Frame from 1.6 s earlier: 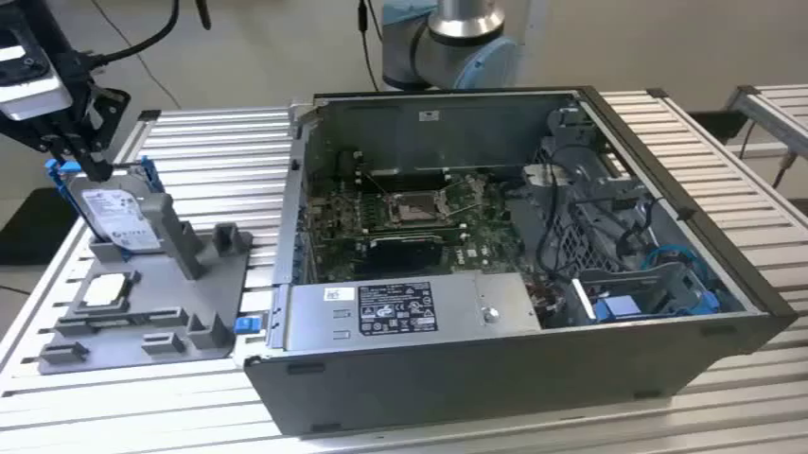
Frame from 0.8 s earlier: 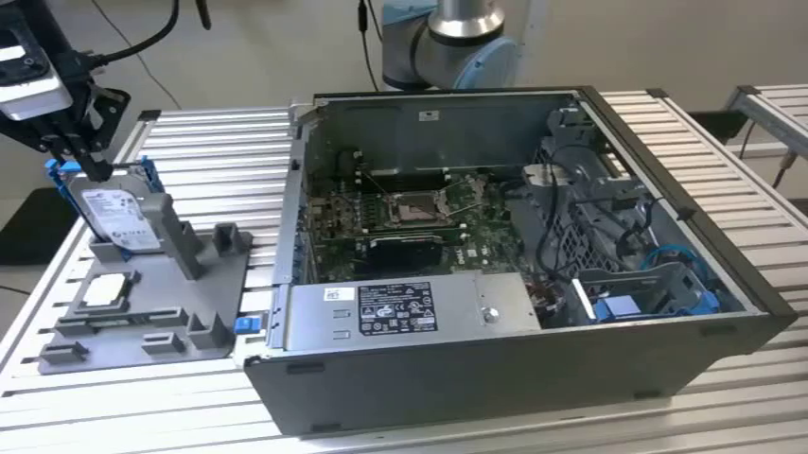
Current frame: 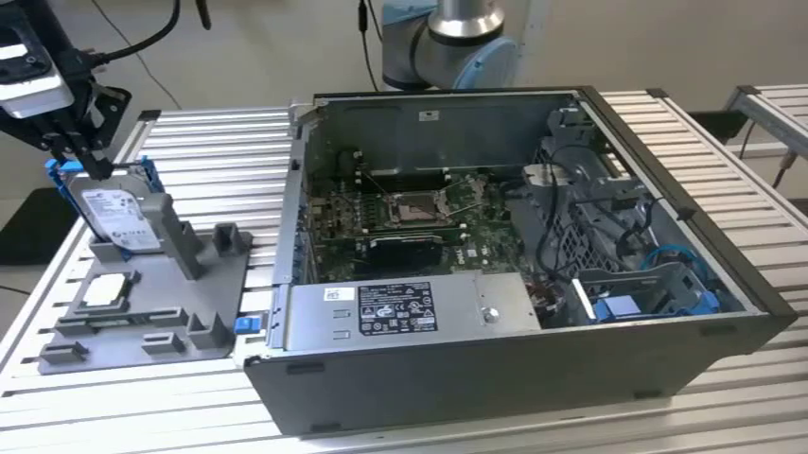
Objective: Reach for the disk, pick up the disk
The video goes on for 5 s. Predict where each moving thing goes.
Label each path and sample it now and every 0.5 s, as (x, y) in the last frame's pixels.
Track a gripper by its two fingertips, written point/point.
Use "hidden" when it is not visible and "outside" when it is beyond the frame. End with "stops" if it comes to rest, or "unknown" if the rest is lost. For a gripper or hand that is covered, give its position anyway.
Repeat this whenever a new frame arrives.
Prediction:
gripper: (108, 184)/(108, 184) (112, 177)/(112, 177) (116, 168)/(116, 168) (113, 162)/(113, 162) (105, 160)/(105, 160) (93, 160)/(93, 160) (82, 159)/(82, 159) (76, 158)/(76, 158) stops

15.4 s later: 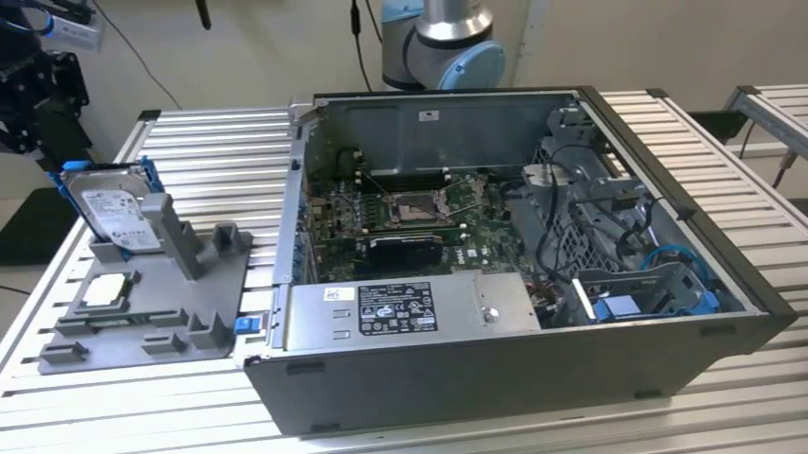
gripper: (93, 138)/(41, 182) (93, 140)/(47, 185) (92, 144)/(54, 189) (93, 147)/(60, 193) (94, 150)/(64, 196) stops

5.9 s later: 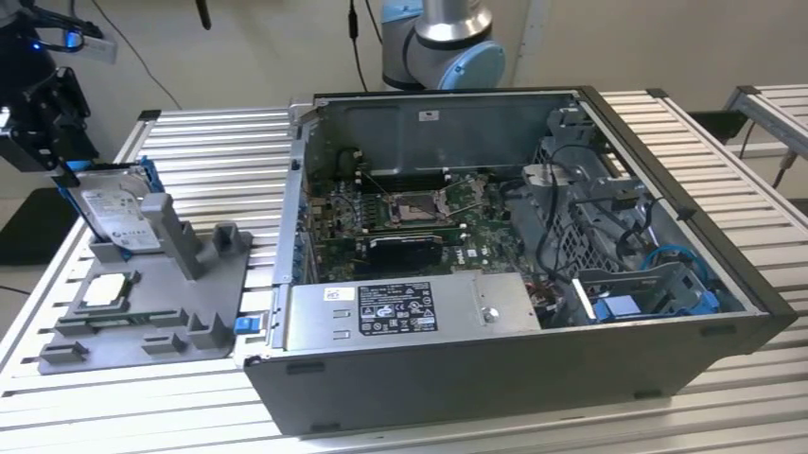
gripper: (94, 151)/(66, 197) (96, 155)/(69, 200) (100, 160)/(73, 206) (103, 166)/(78, 211) (107, 171)/(82, 217) (110, 176)/(86, 222) (110, 176)/(86, 222) (111, 177)/(87, 223) (112, 179)/(88, 224) stops

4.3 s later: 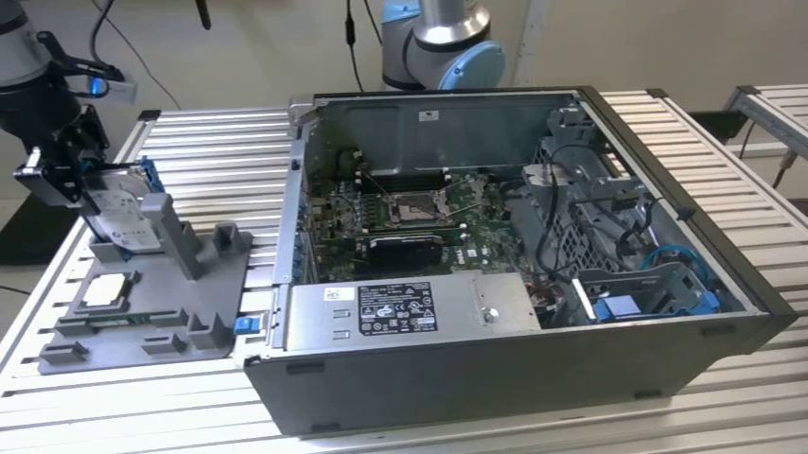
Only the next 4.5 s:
gripper: (113, 180)/(89, 226) (114, 182)/(90, 228) (115, 184)/(92, 229) (116, 186)/(93, 231) (118, 188)/(95, 233) (118, 188)/(95, 234) (112, 217)/(112, 217) stops

